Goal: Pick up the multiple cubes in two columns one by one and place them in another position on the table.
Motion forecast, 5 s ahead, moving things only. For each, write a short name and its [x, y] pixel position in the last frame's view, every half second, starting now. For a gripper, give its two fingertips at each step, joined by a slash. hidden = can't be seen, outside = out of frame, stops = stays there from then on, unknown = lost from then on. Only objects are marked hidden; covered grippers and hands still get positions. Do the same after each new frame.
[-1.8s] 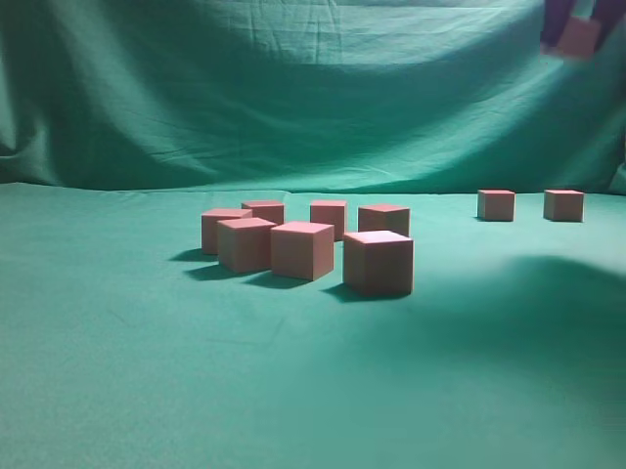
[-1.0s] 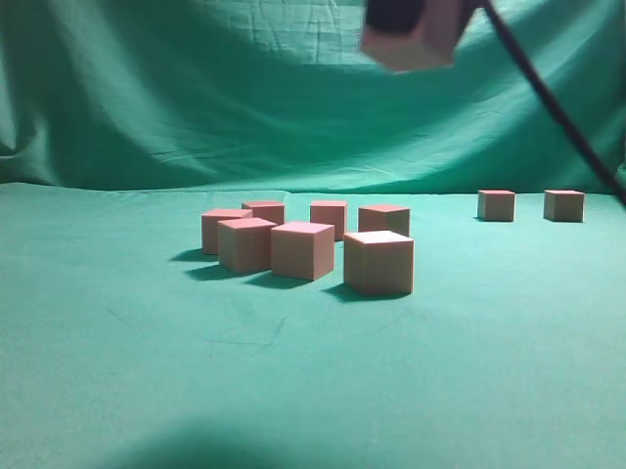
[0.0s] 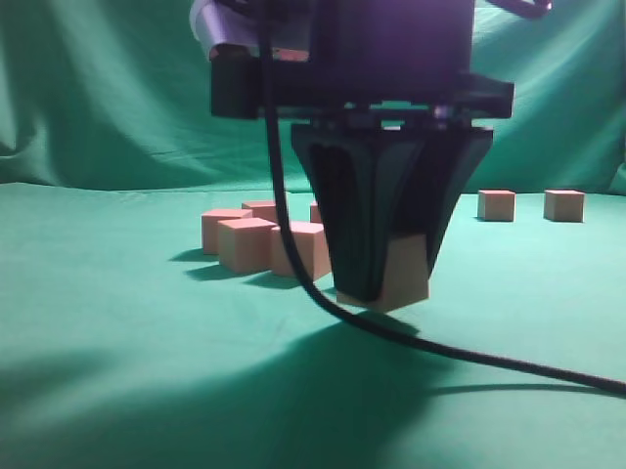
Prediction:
pink cube: [382, 271] [378, 271] [380, 285] stops
pink cube: [496, 205] [496, 205] [496, 205] [496, 205] [496, 205] [496, 205] [496, 201] [494, 173] [492, 145] [491, 120] hidden
black two-finger gripper: [359, 296]/[411, 274] [355, 297]/[406, 274] [344, 302]/[414, 271] [362, 239]/[451, 211] [390, 58]/[485, 48] [507, 48]/[583, 46] [519, 83]/[603, 86] [501, 96]/[569, 96] [483, 109]/[535, 105] [467, 120]/[506, 113] outside

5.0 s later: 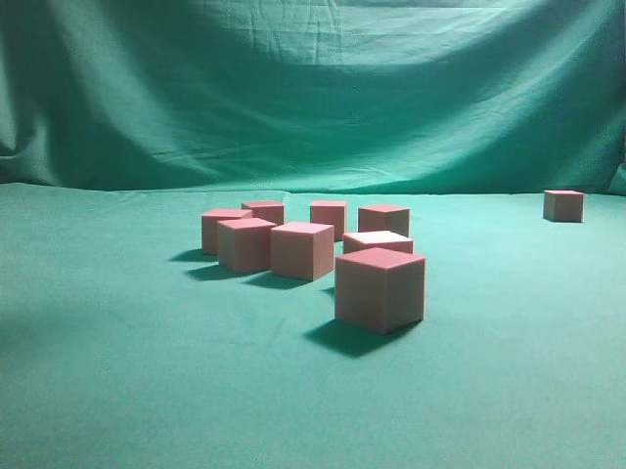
pink cube: hidden hidden hidden [238, 280] [241, 288] [246, 299] stops
black two-finger gripper: outside outside outside [179, 297]/[235, 262] [164, 293]/[235, 256] [140, 288]/[235, 247] [272, 181]/[356, 150] [426, 60]/[494, 41] [506, 116]/[572, 108] [549, 185]/[615, 186] [547, 198]/[593, 199]

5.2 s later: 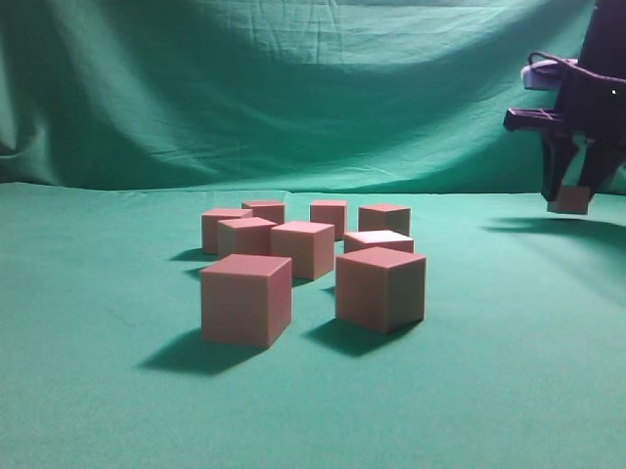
pink cube: [568, 199] [535, 38] hidden hidden [160, 131] [147, 239] [152, 278] [154, 285] stops
black two-finger gripper: [549, 199]/[587, 198] [516, 39]/[556, 34] outside outside [115, 125]/[194, 134] [104, 240]/[180, 234] [110, 280]/[185, 266] [40, 265]/[207, 253] outside outside outside

